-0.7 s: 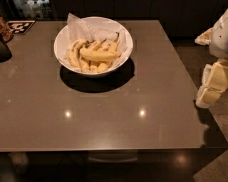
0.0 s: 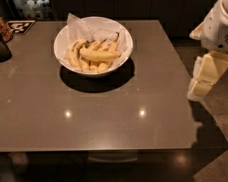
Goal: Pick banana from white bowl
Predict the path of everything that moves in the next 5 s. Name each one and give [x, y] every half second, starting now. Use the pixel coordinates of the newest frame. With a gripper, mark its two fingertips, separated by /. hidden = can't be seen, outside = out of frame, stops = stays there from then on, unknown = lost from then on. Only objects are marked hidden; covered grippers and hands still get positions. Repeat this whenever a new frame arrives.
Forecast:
robot gripper: [193, 98]/[191, 36] [166, 77]/[169, 24] [154, 68]/[159, 17] [139, 66]/[146, 20] [124, 65]/[130, 23] [108, 64]/[114, 28] [101, 64]/[105, 31] [98, 64]/[101, 35] [97, 66]/[99, 39] [97, 68]/[99, 43] [98, 63]/[99, 51]

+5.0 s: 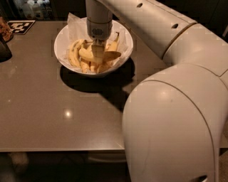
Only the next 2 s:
yellow banana: [99, 55] [99, 55] [100, 54] [102, 53] [105, 54]
robot gripper: [98, 63]/[99, 51] [98, 63]/[99, 51] [100, 61]/[101, 50] [102, 61]/[104, 49] [106, 63]/[107, 50]

